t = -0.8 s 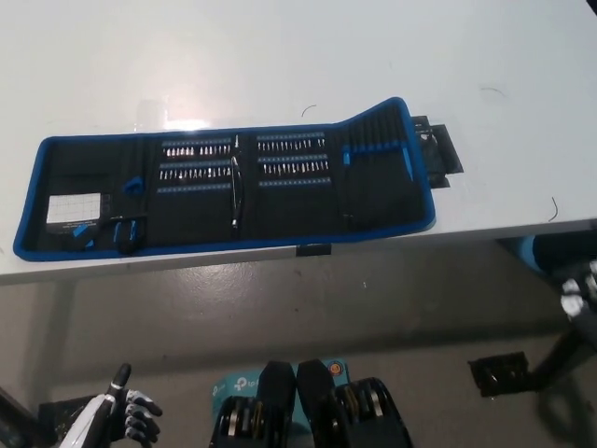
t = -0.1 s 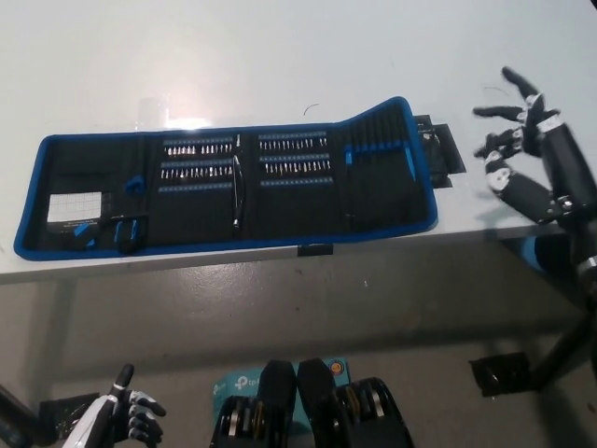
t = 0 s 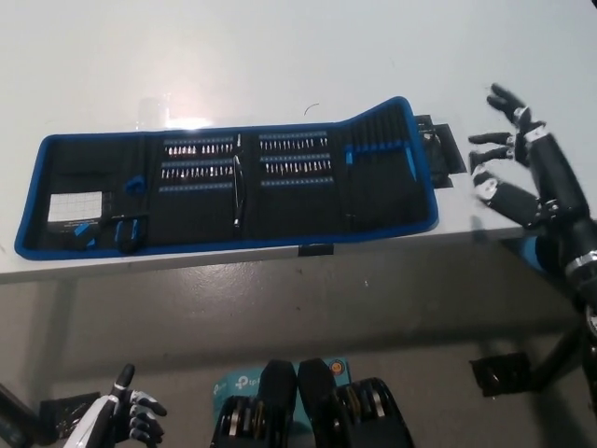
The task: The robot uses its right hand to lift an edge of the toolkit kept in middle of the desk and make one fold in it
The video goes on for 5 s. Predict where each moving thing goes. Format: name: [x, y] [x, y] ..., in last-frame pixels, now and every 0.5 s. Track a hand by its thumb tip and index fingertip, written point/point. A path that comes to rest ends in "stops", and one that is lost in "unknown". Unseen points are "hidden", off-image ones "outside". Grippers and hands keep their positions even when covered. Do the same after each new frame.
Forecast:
black toolkit case with blue trim: [230, 189] [230, 189] [228, 189] [222, 188] [211, 189] [200, 185] [170, 201] [143, 217] [145, 217] stops
left robot hand: [130, 366]/[166, 413] [132, 366]/[171, 411] [136, 365]/[175, 409] [139, 364]/[177, 409] [138, 356]/[175, 402] [140, 354]/[176, 401] [142, 350]/[178, 397] [143, 346]/[179, 391] [143, 345]/[180, 390] [143, 349]/[178, 396] [142, 354]/[178, 401]
right robot hand: [478, 167]/[493, 86] [438, 200]/[463, 140] [406, 202]/[431, 152] [397, 194]/[417, 155] [372, 179]/[389, 156] [335, 156]/[350, 126] [283, 203]/[284, 179] [238, 256]/[227, 239] [241, 257]/[228, 229] [250, 260]/[228, 181] [261, 247]/[251, 153]

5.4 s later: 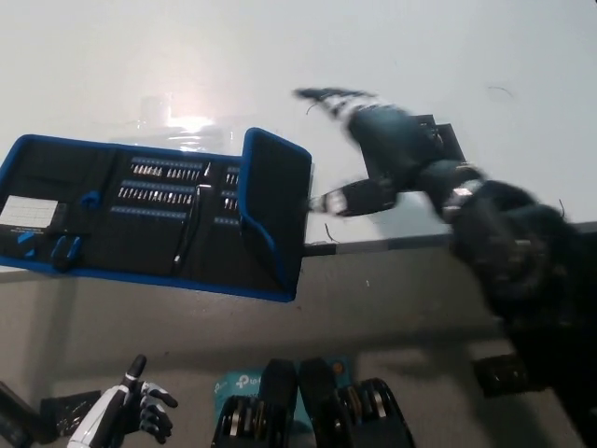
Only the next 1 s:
right robot hand: [306, 205]/[296, 92] [488, 213]/[483, 154] [566, 315]/[565, 285]

